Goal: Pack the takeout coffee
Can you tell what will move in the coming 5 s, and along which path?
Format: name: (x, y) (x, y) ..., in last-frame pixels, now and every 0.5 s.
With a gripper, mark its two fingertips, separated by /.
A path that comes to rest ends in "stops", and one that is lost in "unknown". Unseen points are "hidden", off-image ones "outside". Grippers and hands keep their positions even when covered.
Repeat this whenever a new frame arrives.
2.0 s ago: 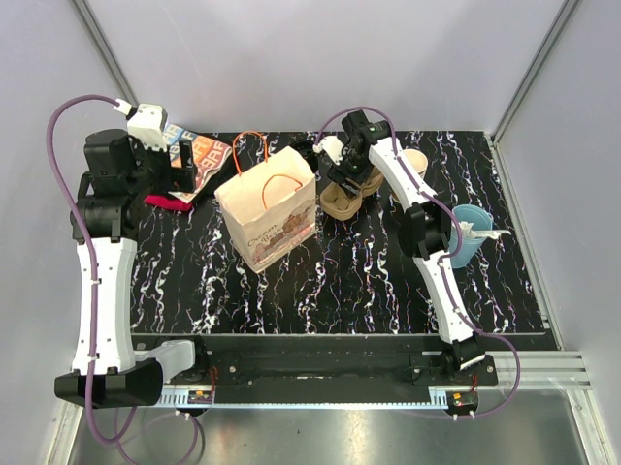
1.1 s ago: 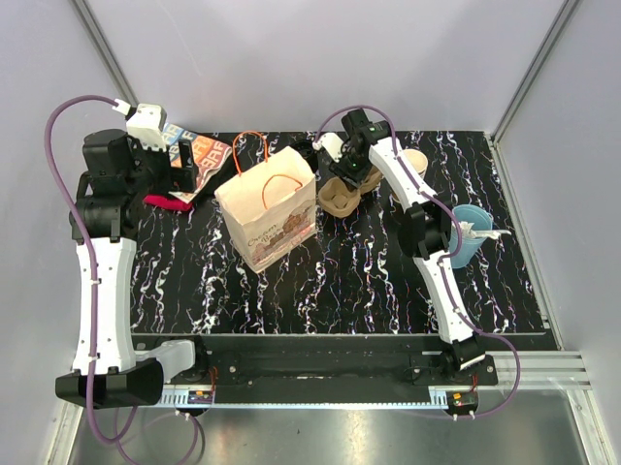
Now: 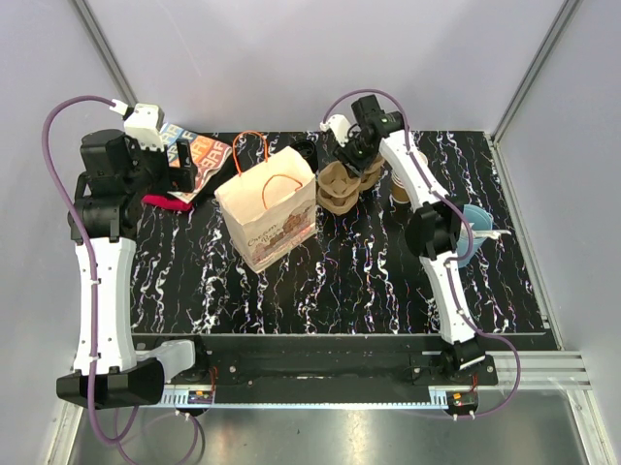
brown pulp cup carrier: (351, 171) (349, 178) (348, 182) (348, 183) (348, 186) (348, 186) (347, 157) (345, 117) (330, 117) (318, 122) (312, 127)
robot's left gripper: (155, 163)/(195, 167) (154, 163)/(194, 167) (154, 163)/(194, 167) (154, 163)/(194, 167) (153, 163)/(194, 167) (153, 163)/(193, 167) (149, 149)/(191, 155) (201, 125)/(234, 140) (240, 129)/(247, 134) (252, 134)/(252, 134) (244, 137)/(244, 137)
robot's right gripper: (351, 177)/(357, 167) (347, 183)/(354, 174) (343, 193)/(353, 179) (342, 192)/(353, 175) (342, 198)/(351, 184) (343, 195)/(349, 185) (350, 167)/(358, 157) (351, 116)/(362, 104) (328, 127)/(339, 112) (320, 133)/(331, 118) (317, 130)/(329, 115)

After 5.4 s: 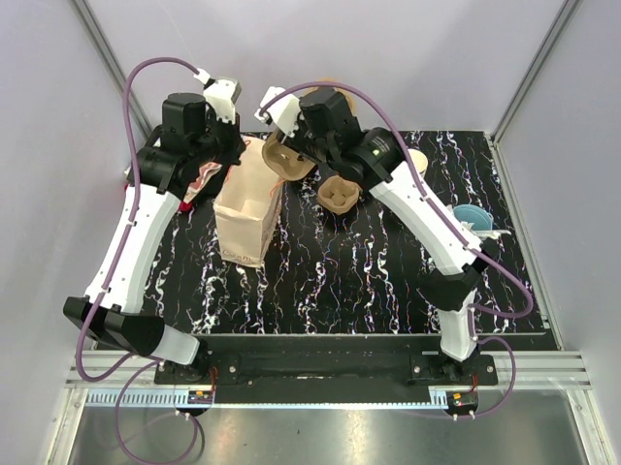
paper bag with orange handles: (248, 201) (252, 203) (275, 201) (294, 212) (299, 226) (283, 232) (283, 232) (283, 232) (282, 233) (280, 233) (274, 233)
brown pulp cup carrier: (308, 130) (296, 115) (321, 87) (368, 59) (363, 66) (341, 103) (315, 144) (292, 180) (287, 198) (285, 209) (280, 218)
robot's left gripper: (245, 146)/(245, 146) (240, 147)/(240, 147) (257, 140)/(257, 140) (279, 149)/(279, 149) (279, 157)/(279, 157) (268, 161)/(268, 161) (261, 160)/(261, 160) (254, 157)/(255, 157) (247, 155)/(248, 155) (246, 154)/(246, 154) (242, 153)/(242, 153)
robot's right gripper: (306, 140)/(315, 125) (292, 128)/(302, 114) (314, 98)/(328, 85) (358, 69)/(378, 57) (355, 75)/(374, 64) (335, 113)/(349, 100) (306, 154)/(317, 140) (292, 191)/(300, 176) (290, 210)/(295, 194) (286, 220)/(292, 204) (282, 224)/(288, 209)

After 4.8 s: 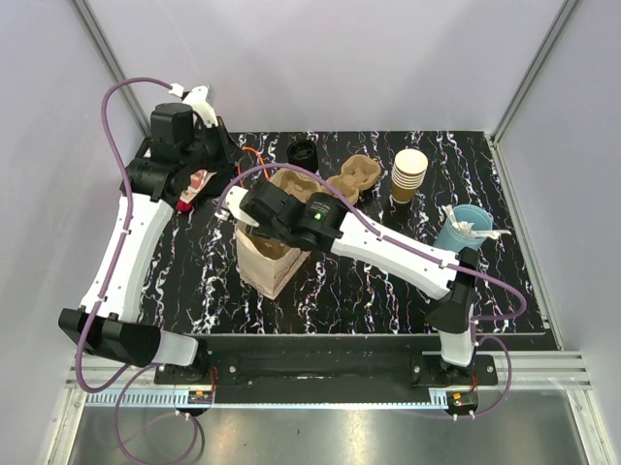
brown pulp cup carrier: (282, 214) (277, 222) (275, 229) (273, 235) (272, 242) stops
robot's left gripper: (242, 153)/(243, 152) (241, 155)/(242, 155) (241, 157)/(241, 157) (239, 157)/(239, 157) (238, 158)/(238, 158) (237, 159)/(237, 159) (220, 161)/(220, 161) (214, 161)/(214, 161) stops
robot's right gripper: (283, 226)/(289, 210) (278, 226)/(284, 211) (275, 231)/(281, 217) (272, 238)/(278, 224) (274, 244)/(280, 231) (276, 247)/(282, 235) (276, 247)/(282, 235) (276, 248)/(283, 235) (274, 255)/(285, 231) (270, 251)/(283, 223) (267, 241)/(282, 209)

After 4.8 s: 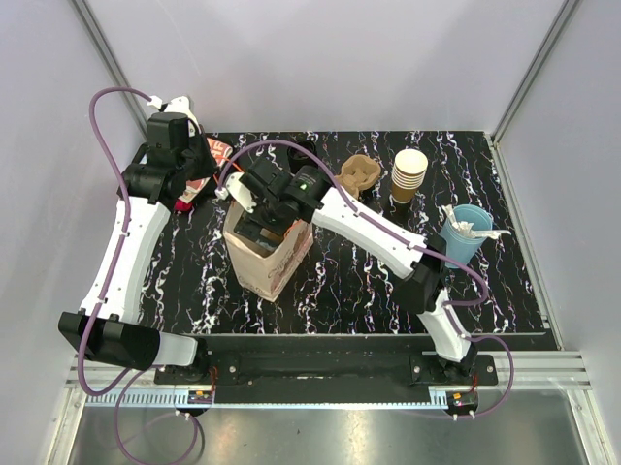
paper bag with orange handles: (268, 236) (267, 235) (266, 234) (266, 234) (266, 234) (265, 234) (264, 232) (262, 230) (255, 219) (251, 222) (251, 232)
brown pulp cup carrier: (270, 243) (269, 243) (269, 243) (269, 243) (269, 243) (268, 242) (268, 241) hidden (258, 222) hidden hidden
robot's left gripper: (214, 161)/(214, 161) (213, 161)/(213, 161) (214, 160)/(214, 160) (214, 161)/(214, 161) (215, 160)/(215, 160) (215, 159)/(215, 159) (215, 145)/(215, 145) (214, 147)/(214, 147) (199, 116)/(199, 116) (213, 155)/(213, 155) (212, 152)/(212, 152)
robot's right gripper: (268, 245)/(282, 214) (267, 234)/(283, 200) (268, 216)/(284, 179) (281, 206)/(298, 166) (305, 215)/(316, 173) (300, 195)/(305, 177) (291, 176)/(291, 176) (288, 192)/(288, 192) (284, 165)/(284, 165) (287, 199)/(287, 199) (285, 209)/(289, 193)

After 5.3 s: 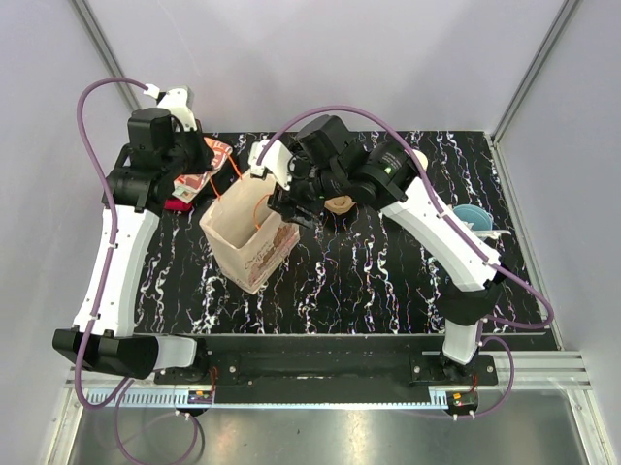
paper bag with orange handles: (251, 232) (251, 232) (239, 215) (227, 210) (226, 208) (225, 209) (232, 205) (256, 200) (271, 225) (272, 226) (269, 220)
brown pulp cup carrier: hidden hidden (243, 224) (224, 218) (220, 217) (220, 216) (231, 213) (263, 212) (276, 233) (277, 233) (273, 228)
robot's left gripper: (212, 152)/(212, 152) (212, 152)/(212, 152) (205, 141)/(205, 141) (205, 143)/(205, 143) (208, 145)/(208, 145) (209, 148)/(209, 148) (208, 145)/(208, 145) (206, 138)/(206, 138) (203, 140)/(225, 142) (209, 140)/(234, 144) (237, 152)/(242, 153)
robot's right gripper: (284, 219)/(290, 191) (286, 232)/(292, 196) (285, 223)/(293, 183) (278, 197)/(286, 158) (290, 185)/(296, 148) (285, 187)/(286, 167) (285, 178)/(285, 178) (287, 155)/(287, 155) (285, 180)/(290, 153) (289, 179)/(297, 140) (300, 178)/(312, 137)

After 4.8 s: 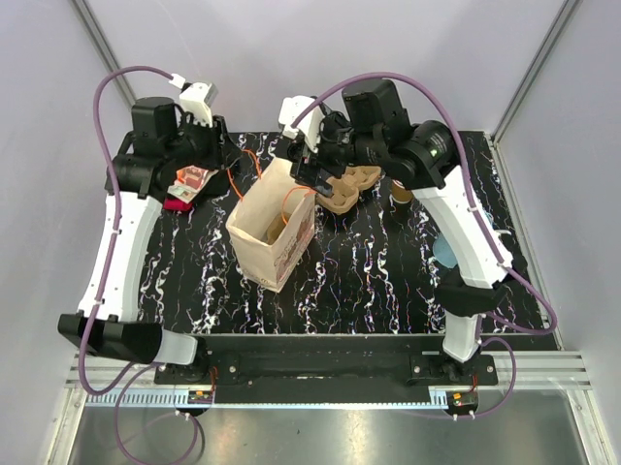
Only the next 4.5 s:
paper bag with orange handles: (272, 226) (265, 213) (254, 189) (280, 216) (292, 226) (293, 227) (293, 227) (293, 227) (289, 224) (283, 221)
brown pulp cup carrier: (277, 233) (268, 221) (250, 196) (280, 224) (295, 236) (296, 237) (296, 237) (296, 237) (292, 235) (287, 232)
robot's left gripper: (230, 149)/(241, 152) (238, 146)/(238, 146) (239, 125)/(239, 125) (237, 146)/(243, 148) (225, 135)/(256, 145) (237, 141)/(266, 154) (246, 145)/(269, 157) (252, 151)/(267, 158) (262, 156)/(262, 156) (231, 152)/(231, 152)
robot's right gripper: (296, 180)/(307, 139) (303, 177)/(315, 135) (305, 173)/(318, 131) (306, 171)/(320, 130) (306, 171)/(320, 129) (309, 174)/(324, 132) (316, 175)/(333, 134) (320, 172)/(339, 132) (322, 171)/(341, 131) (326, 168)/(347, 129)

